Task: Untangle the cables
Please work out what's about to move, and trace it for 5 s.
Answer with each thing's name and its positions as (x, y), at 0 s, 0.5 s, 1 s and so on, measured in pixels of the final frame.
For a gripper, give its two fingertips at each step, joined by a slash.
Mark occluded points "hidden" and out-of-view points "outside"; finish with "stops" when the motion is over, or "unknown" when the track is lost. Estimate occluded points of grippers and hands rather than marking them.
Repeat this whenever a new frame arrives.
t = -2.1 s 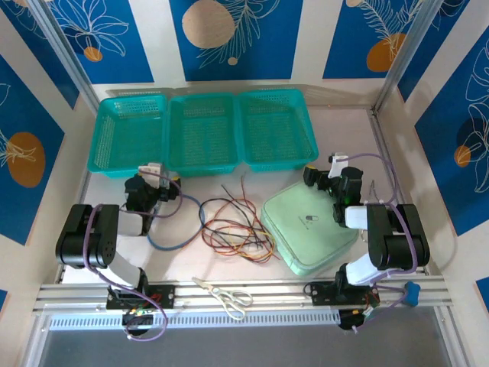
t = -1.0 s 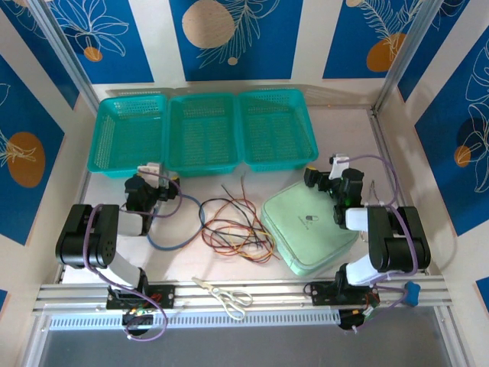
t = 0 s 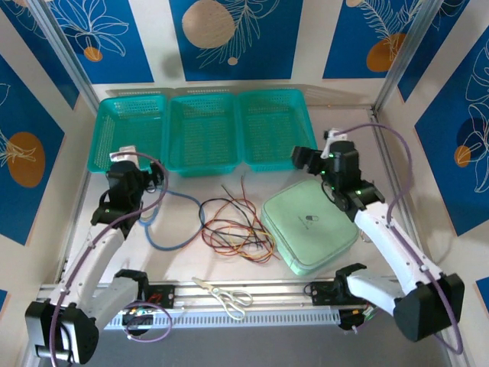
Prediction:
yellow cable: (249, 241) (249, 241) (249, 241) (248, 241) (246, 235) (237, 207) (232, 182) (234, 167) (235, 152) (235, 155) (233, 171)
red cable: (241, 237) (241, 237) (241, 237) (241, 237) (240, 233) (235, 211) (233, 191) (233, 178) (234, 166) (233, 171) (232, 188)
black cable: (230, 219) (230, 219) (230, 219) (230, 219) (230, 218) (228, 206) (226, 205) (226, 214) (226, 224) stops
red and yellow cable pair: (231, 218) (231, 218) (231, 218) (231, 218) (231, 217) (229, 209) (229, 202) (231, 197) (233, 193) stops
robot's left gripper: (123, 169)/(153, 163) (148, 197)/(176, 191) (160, 209)/(184, 202) (162, 209)/(185, 202) (164, 209)/(186, 202) (176, 192)/(197, 187) (189, 184)/(207, 180) (195, 170)/(212, 169) (194, 143)/(211, 147) (190, 154)/(209, 159) (208, 158)/(220, 162)
robot's right gripper: (300, 149)/(327, 153) (233, 214)/(250, 214) (227, 222)/(239, 225) (224, 224)/(233, 227) (228, 224)/(228, 224) (223, 190)/(223, 190) (220, 153)/(220, 153) (229, 126)/(229, 126) (234, 116)/(234, 116) (228, 131)/(228, 131) (219, 149)/(219, 149)

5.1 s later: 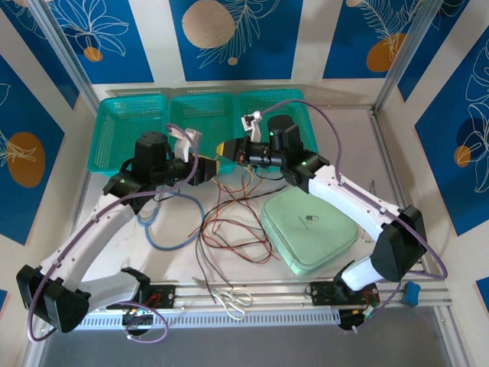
yellow cable: (232, 174) (231, 169) (231, 157) (230, 157) (205, 153) (187, 146) (180, 139) (174, 123) (175, 95) (175, 93) (175, 90)
red cable: (231, 191) (232, 186) (233, 174) (231, 174) (224, 160) (229, 144) (239, 150) (238, 149) (226, 122) (218, 112) (219, 113)
robot's left gripper: (211, 161)/(219, 164) (217, 165)/(217, 165) (218, 149)/(218, 149) (217, 149)/(217, 149) (185, 145)/(185, 145) (154, 156)/(154, 156) (157, 152)/(157, 152) (139, 127)/(139, 127) (144, 111)/(144, 111) (145, 109)/(145, 109) (144, 107)/(145, 107)
robot's right gripper: (219, 150)/(219, 150) (220, 143)/(228, 148) (241, 146)/(254, 147) (216, 187)/(229, 187) (222, 168)/(222, 168) (237, 143)/(237, 143) (262, 132)/(262, 132) (297, 108)/(297, 108) (235, 133)/(247, 120) (216, 130)/(222, 120) (223, 104)/(230, 89)

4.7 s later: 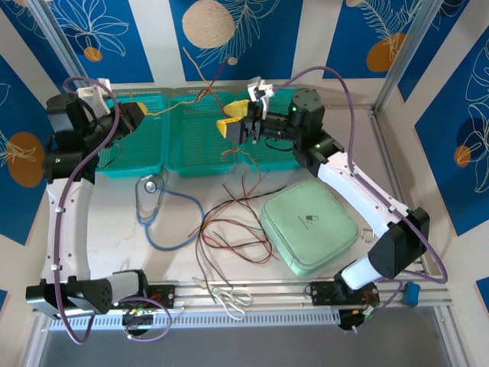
yellow cable: (175, 92) (174, 89) (173, 92) (180, 94) (185, 92) (186, 87) (188, 83) (189, 83) (189, 83) (189, 83) (192, 80)
red cable: (223, 113) (215, 113) (223, 109) (232, 119) (237, 121) (239, 119) (239, 117) (233, 115) (233, 117) (236, 117) (237, 116)
robot's left gripper: (145, 108)/(145, 108) (144, 105)/(144, 105) (138, 106)/(139, 106) (150, 102)/(150, 102) (146, 90)/(146, 90) (150, 87)/(150, 87) (151, 78)/(151, 78) (149, 72)/(149, 72) stops
robot's right gripper: (218, 122)/(226, 109) (210, 115)/(216, 100) (215, 114)/(215, 113) (213, 112)/(213, 111) (236, 134)/(237, 133) (229, 157)/(239, 144) (228, 164)/(238, 144) (231, 157)/(231, 157) (228, 165)/(234, 153) (237, 169)/(245, 152) (233, 157)/(233, 157)

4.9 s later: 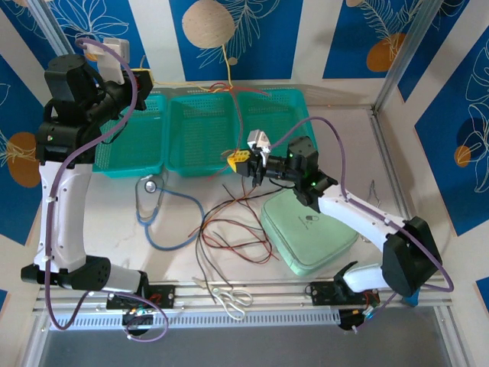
yellow cable: (191, 80) (194, 80) (200, 96) (207, 106) (209, 101) (204, 79) (201, 75) (215, 104) (231, 130) (219, 123) (193, 98)
red cable: (235, 118) (244, 109) (247, 106) (248, 105) (251, 102) (252, 111) (240, 124) (241, 131) (258, 128) (277, 119) (299, 110)
robot's left gripper: (150, 73)/(150, 73) (153, 75)/(153, 75) (161, 82)/(161, 82) (168, 87)/(169, 87) (173, 90)/(173, 90) (161, 58)/(161, 59) (165, 55)/(166, 55) (186, 82)/(186, 82) (197, 106)/(197, 106) (196, 100)/(196, 100) (146, 61)/(146, 61)
robot's right gripper: (230, 158)/(230, 158) (254, 137)/(254, 137) (271, 127)/(271, 127) (281, 111)/(281, 111) (280, 74)/(280, 74) (280, 143)/(280, 143) (254, 178)/(254, 178) (251, 148)/(251, 148) (277, 103)/(277, 102) (297, 92)/(297, 91) (318, 123)/(318, 123)

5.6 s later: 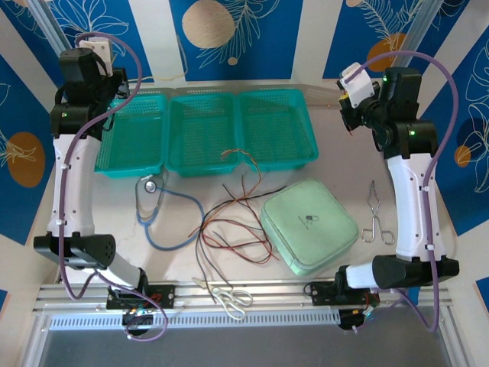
yellow cable: (160, 69) (183, 101) (206, 133) (206, 147) stops
red cable: (325, 99) (303, 83) (280, 66) (261, 70) (227, 75) (186, 97) (152, 121) (146, 131) (141, 142) (138, 146) (138, 146)
robot's left gripper: (113, 72)/(114, 72) (150, 95)/(151, 95) (181, 129)/(181, 129) (176, 128)/(199, 131) (138, 99)/(167, 97) (120, 119)/(152, 115) (122, 127)/(152, 122) (127, 138)/(156, 132) (128, 140)/(157, 134) (140, 150)/(167, 144) (164, 187)/(188, 184)
robot's right gripper: (345, 98)/(345, 98) (329, 62)/(329, 62) (307, 58)/(307, 58) (288, 59)/(288, 59) (249, 61)/(249, 61) (193, 82)/(193, 82) (157, 109)/(157, 109) (153, 136)/(154, 136) (145, 150)/(153, 143) (157, 116)/(170, 105) (232, 135)/(249, 126)

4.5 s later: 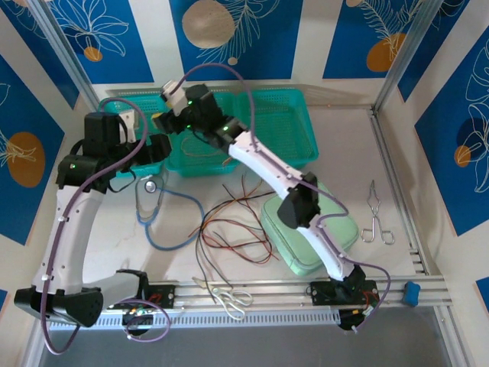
black cable: (226, 228) (226, 228) (226, 228) (226, 228) (226, 228) (226, 228) (227, 229) (227, 229) (230, 219) (229, 188) (236, 154)
red and yellow cable pair: (233, 193) (233, 193) (233, 193) (233, 193) (233, 193) (233, 193) (233, 193) (234, 193) (235, 194) (248, 198) (256, 200)
robot's left gripper: (139, 150)/(166, 144) (163, 186)/(188, 183) (175, 227)/(195, 226) (185, 252)/(204, 252) (193, 251)/(209, 250) (191, 256)/(207, 254) (195, 255)/(205, 254) (201, 253)/(202, 253) (214, 227)/(215, 227) (213, 184)/(213, 184) (226, 128)/(226, 128)
robot's right gripper: (156, 117)/(169, 105) (232, 133)/(248, 124) (244, 210)/(260, 205) (265, 198)/(280, 198) (270, 194)/(284, 194) (276, 186)/(290, 187) (287, 183)/(301, 184) (292, 185)/(306, 187) (292, 186)/(306, 188) (286, 177)/(299, 176) (272, 148)/(283, 147)

